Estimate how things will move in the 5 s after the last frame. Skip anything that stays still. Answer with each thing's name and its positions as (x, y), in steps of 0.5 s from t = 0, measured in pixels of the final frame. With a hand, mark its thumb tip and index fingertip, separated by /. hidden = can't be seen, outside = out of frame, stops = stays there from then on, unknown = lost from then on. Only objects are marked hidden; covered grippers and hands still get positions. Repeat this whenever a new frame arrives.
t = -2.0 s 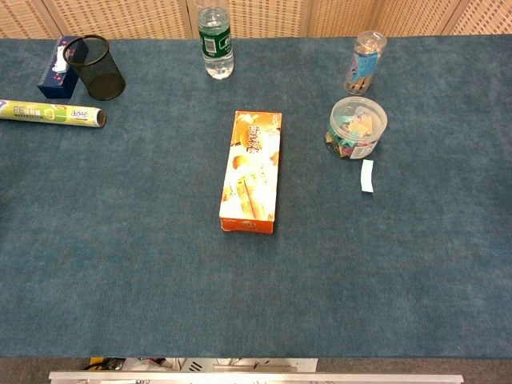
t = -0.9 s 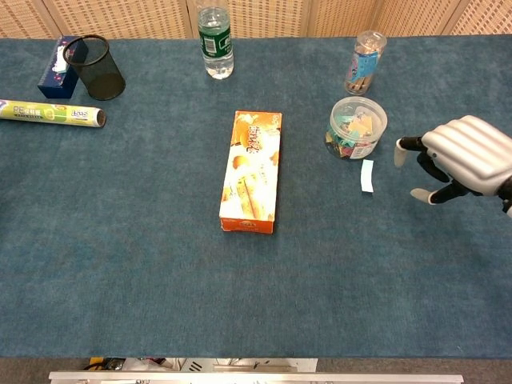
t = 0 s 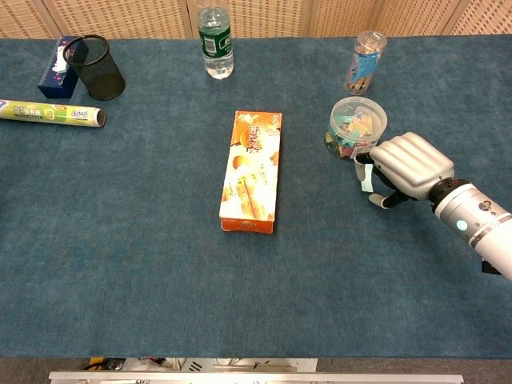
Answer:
pale blue paper label strip: (367, 176) (367, 176) (367, 171) (367, 165) (367, 160) (362, 150) (323, 150) (274, 160) (260, 167) (262, 169) (262, 171)
right robot hand: (370, 198)/(361, 178) (365, 197)/(357, 179) (361, 188)/(355, 176) (359, 182)/(357, 174) (358, 176)/(361, 171) (349, 167)/(354, 163) (310, 168)/(315, 164) (264, 178)/(268, 173) (249, 182)/(249, 173) (248, 187)/(230, 156) (249, 161)/(230, 135)

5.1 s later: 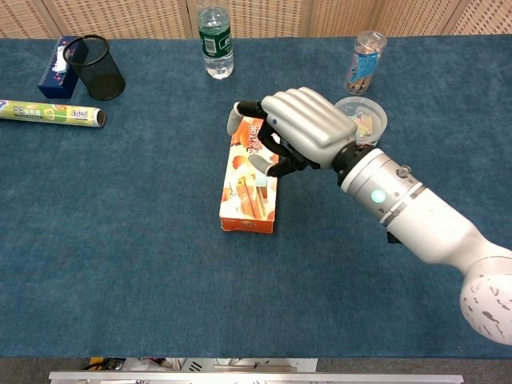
right robot hand: (250, 158)/(230, 133) (343, 83)/(320, 92) (415, 54)/(386, 67) (458, 49)/(427, 63) (476, 44)/(444, 57) (482, 38)/(451, 51) (491, 31)/(459, 45) (496, 29)/(463, 44) (500, 28)/(466, 42) (508, 25)/(473, 38) (510, 26)/(477, 39)
left robot hand: outside outside (47, 118)/(76, 104) (132, 140)/(167, 131) (187, 154)/(221, 147) (218, 165)/(253, 160) (225, 168)/(259, 164) (226, 168)/(259, 164) (229, 168)/(263, 163) (232, 175)/(267, 171) (233, 172)/(268, 168)

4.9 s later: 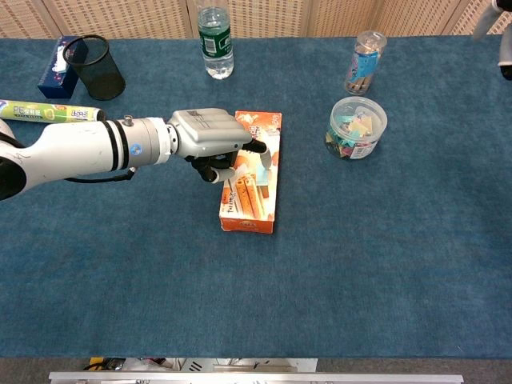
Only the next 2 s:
left robot hand: (234, 172)/(268, 168) (232, 173)/(266, 169) (229, 172)/(264, 168) (221, 166)/(258, 158) (211, 149)/(250, 133)

